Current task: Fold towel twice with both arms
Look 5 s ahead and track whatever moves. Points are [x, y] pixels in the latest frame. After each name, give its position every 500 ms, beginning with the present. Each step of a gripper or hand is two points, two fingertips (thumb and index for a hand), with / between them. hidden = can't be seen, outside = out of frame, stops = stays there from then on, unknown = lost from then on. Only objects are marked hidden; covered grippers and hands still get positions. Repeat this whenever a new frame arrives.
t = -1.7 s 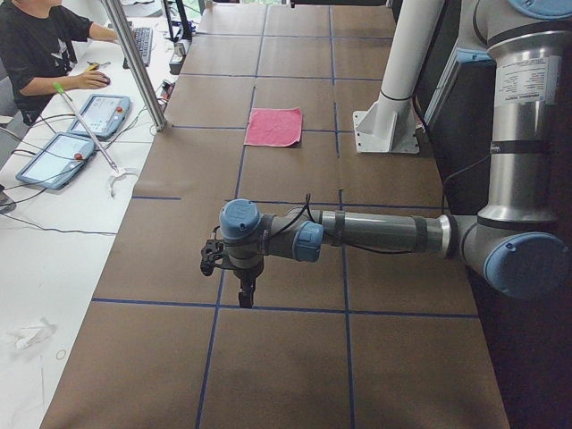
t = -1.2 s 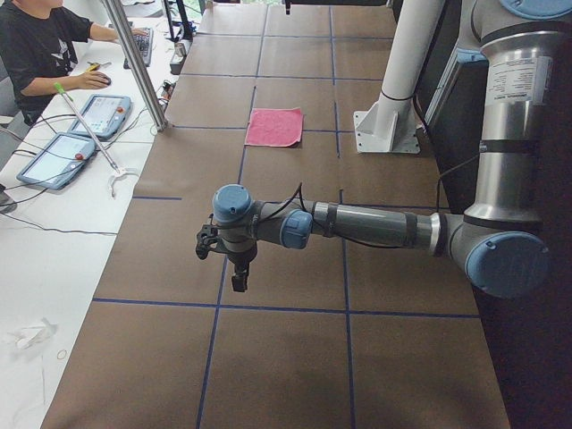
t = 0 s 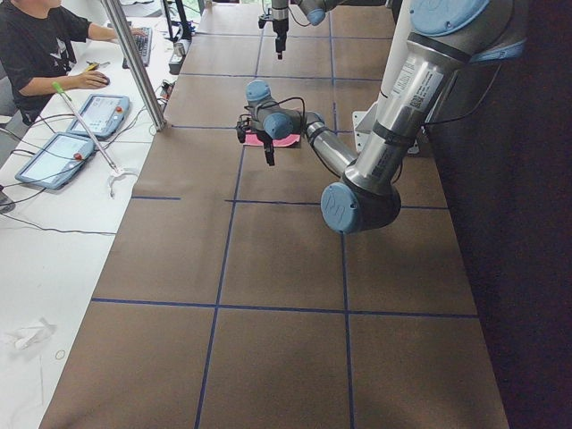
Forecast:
hand on the left: [98, 75]/[109, 80] [98, 75]/[109, 80] [98, 75]/[109, 80] [98, 75]/[109, 80] [98, 75]/[109, 80] [98, 75]/[109, 80] [98, 75]/[109, 80] [98, 75]/[109, 80] [98, 75]/[109, 80] [91, 69]/[101, 74] [79, 60]/[87, 63]
hand on the right: [132, 38]/[146, 34] [133, 38]/[146, 35] [133, 38]/[147, 36] [132, 38]/[146, 35] [131, 37]/[144, 33] [124, 42]/[134, 42] [117, 47]/[123, 52] [116, 47]/[122, 51] [116, 46]/[121, 50] [105, 47]/[110, 51] [86, 50]/[91, 54]
robot's left gripper: [272, 166]/[271, 150] [294, 146]/[289, 131] [303, 137]/[295, 124] [303, 139]/[298, 126] [301, 143]/[296, 129] [298, 146]/[293, 133] [297, 150]/[293, 136] [298, 154]/[294, 140] [299, 152]/[295, 138] [298, 149]/[295, 139] [297, 146]/[296, 142]
robot's right gripper: [281, 60]/[284, 52] [296, 81]/[300, 71] [300, 91]/[305, 80] [298, 97]/[302, 86] [296, 101]/[300, 90] [292, 108]/[297, 97] stops

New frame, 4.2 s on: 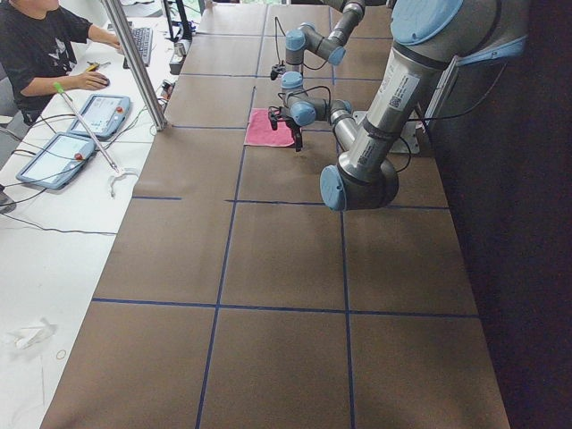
hand on the left: [98, 75]/[109, 80] [86, 65]/[95, 69] [74, 55]/[81, 58] [61, 58]/[67, 61] [47, 68]/[53, 71] [42, 70]/[48, 73] [42, 66]/[48, 71] stops
hand on the right: [115, 46]/[121, 49] [97, 49]/[102, 52] [78, 52]/[84, 55] [64, 58]/[69, 62] [51, 65]/[56, 70] [45, 66]/[50, 72] [44, 64]/[48, 69] stops

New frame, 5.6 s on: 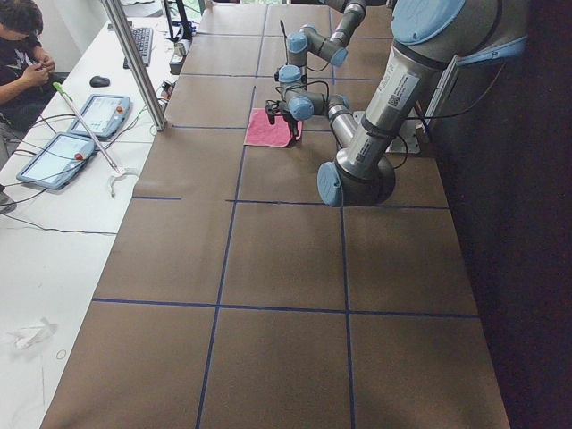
pink and grey towel: [273, 127] [270, 126] [268, 126] [265, 125] [263, 125] stops
robot's left gripper: [294, 141]/[294, 140] [289, 138]/[289, 138] [282, 135]/[282, 135] [279, 134]/[279, 134] [273, 135]/[273, 134] [266, 134]/[266, 134] [262, 135]/[262, 135] [258, 136]/[258, 136] [257, 135]/[257, 135] [257, 138]/[253, 128] [250, 144]/[246, 128]
robot's right gripper: [300, 111]/[300, 111] [295, 107]/[295, 107] [289, 105]/[289, 105] [283, 107]/[283, 107] [279, 104]/[279, 103] [275, 103]/[275, 103] [267, 106]/[268, 106] [263, 103]/[263, 103] [262, 103]/[263, 103] [255, 102]/[262, 96] [246, 84]/[254, 76]

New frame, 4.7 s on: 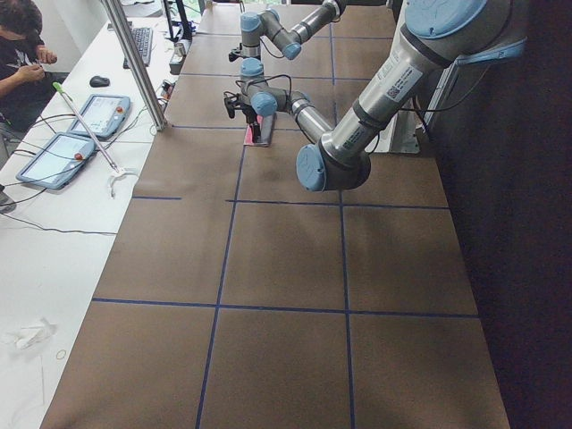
robot's left gripper: [254, 140]/[249, 125] [249, 148]/[246, 131] [253, 156]/[254, 138] [267, 156]/[269, 140] [269, 150]/[270, 140] [268, 146]/[267, 137] [266, 144]/[264, 136] [266, 146]/[265, 138] [268, 147]/[266, 139] stops
robot's right gripper: [250, 96]/[259, 87] [246, 77]/[254, 69] [249, 72]/[255, 64] stops

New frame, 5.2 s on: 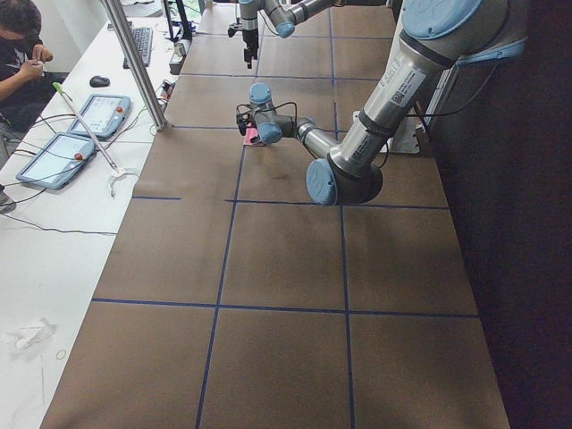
pink and grey towel: [260, 127] [260, 123] [259, 120] [259, 118] [259, 116] stops
robot's left gripper: [266, 141]/[266, 141] [263, 125]/[263, 124] [263, 112]/[262, 112] [263, 107]/[263, 107] [264, 102]/[264, 102] [266, 99]/[266, 99] [269, 99]/[269, 99] [270, 99]/[272, 93] [260, 104]/[264, 90] [233, 133]/[239, 116] [209, 183]/[219, 163]
robot's right gripper: [251, 70]/[256, 62] [252, 69]/[257, 61] [252, 68]/[257, 60] [254, 63]/[258, 55] [258, 55]/[260, 46] [259, 52]/[261, 44] [261, 52]/[263, 44] [260, 52]/[263, 43] [258, 50]/[260, 41] [252, 36]/[253, 28] [258, 12]/[256, 3]

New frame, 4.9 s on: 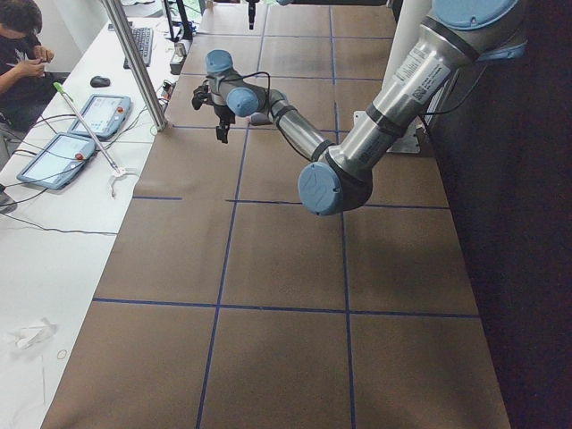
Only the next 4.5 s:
robot's left gripper: [212, 171]/[221, 151] [199, 222]/[211, 199] [194, 289]/[205, 258] [217, 326]/[227, 293] [251, 319]/[258, 286] [267, 326]/[270, 292] [266, 319]/[268, 287] [263, 317]/[266, 285] stops
robot's right gripper: [255, 18]/[254, 9] [264, 5]/outside [270, 7]/outside [277, 8]/outside [281, 7]/outside [283, 7]/outside [287, 8]/outside [293, 10]/[294, 1] stops

